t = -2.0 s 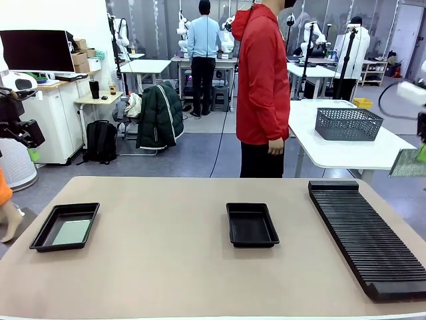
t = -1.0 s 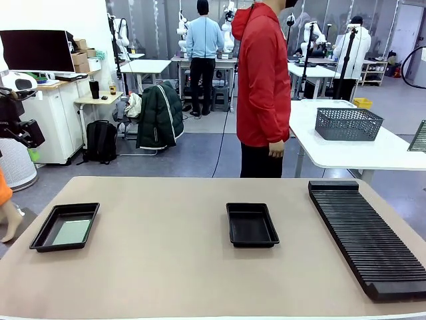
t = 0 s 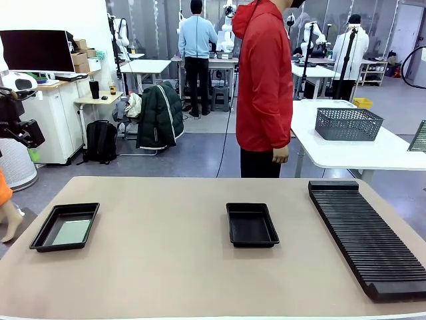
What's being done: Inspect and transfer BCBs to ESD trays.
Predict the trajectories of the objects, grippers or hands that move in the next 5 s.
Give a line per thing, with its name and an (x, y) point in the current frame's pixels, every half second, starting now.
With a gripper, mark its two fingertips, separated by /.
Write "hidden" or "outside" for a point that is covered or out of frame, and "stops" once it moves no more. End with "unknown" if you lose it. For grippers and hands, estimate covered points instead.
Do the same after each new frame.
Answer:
green circuit board: (425, 137) (416, 142) (397, 149) (346, 175) (297, 198) (274, 207) (260, 212) (251, 218) (246, 223) stops
robot's right gripper: outside outside (398, 144)/(398, 144) (343, 170)/(343, 170) (297, 194)/(296, 193) (274, 204)/(273, 203) (262, 209)/(262, 208) (251, 214)/(251, 213) (247, 220)/(247, 219) (247, 221)/(246, 220) (249, 223)/(244, 218)

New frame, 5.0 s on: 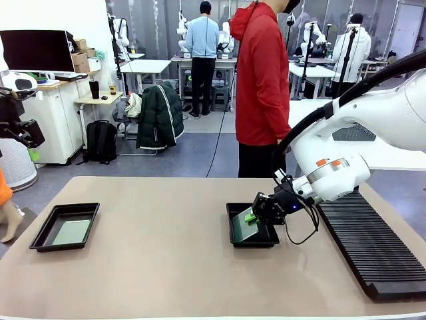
robot's left gripper: (34, 160)/(0, 158) (34, 160)/(0, 158) (34, 160)/(0, 158) (34, 160)/(0, 158) (34, 160)/(0, 158) (34, 160)/(0, 158) (34, 160)/(0, 158) (34, 160)/(0, 158) (41, 159)/(7, 157) (89, 157)/(55, 159) (146, 165)/(112, 168)
robot's right gripper: (249, 223)/(244, 218) (259, 223)/(243, 211) (276, 215)/(250, 207) (291, 206)/(262, 201) (291, 205)/(262, 201) (291, 205)/(262, 201) (291, 205)/(262, 201) (291, 205)/(262, 201) (292, 204)/(263, 197) (314, 201)/(288, 189) (335, 205)/(313, 191)

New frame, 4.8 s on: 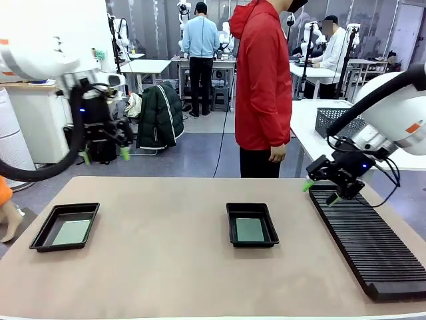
robot's left gripper: (124, 160)/(90, 163) (177, 173)/(143, 175) (214, 187)/(182, 189) (232, 203)/(202, 206) (240, 213)/(211, 214) (241, 219)/(213, 218) (244, 221)/(217, 221) (245, 221)/(217, 221) (245, 221)/(217, 221) (239, 223)/(221, 223) (235, 224)/(228, 223)
robot's right gripper: (326, 203)/(303, 189) (336, 206)/(314, 191) stops

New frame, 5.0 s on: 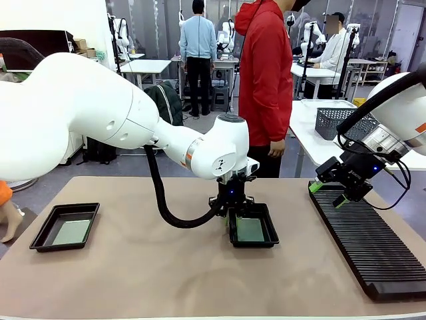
green circuit board: (250, 230) (251, 231) (252, 231) (252, 231) (247, 226) (242, 221) (238, 217) (198, 218) (158, 219) (133, 223) (126, 225)
black plastic tray: (252, 225) (254, 227) (254, 227) (254, 227) (248, 222) (242, 216) (236, 211) (196, 213) (156, 214) (130, 217) (124, 220)
robot's left gripper: (235, 224)/(228, 223) (233, 223)/(232, 223) (234, 223)/(233, 223) (234, 223)/(233, 223) (235, 222)/(234, 222) (229, 215)/(228, 215) (217, 209)/(216, 209) (179, 205)/(178, 206) (137, 211)/(136, 211) (115, 215)/(114, 216) (107, 217)/(106, 218)

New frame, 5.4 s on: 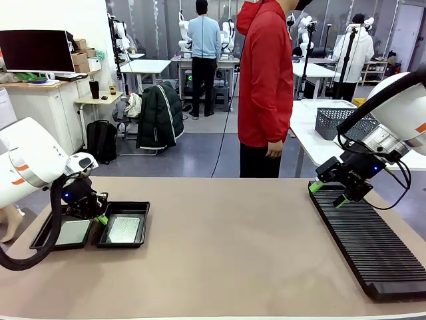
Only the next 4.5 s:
robot's left gripper: (104, 222)/(104, 222) (105, 225)/(104, 225) (105, 225)/(104, 225) (106, 225)/(103, 226) (111, 218)/(95, 223) (108, 204)/(81, 209) (95, 198)/(64, 198) (91, 195)/(58, 194) stops

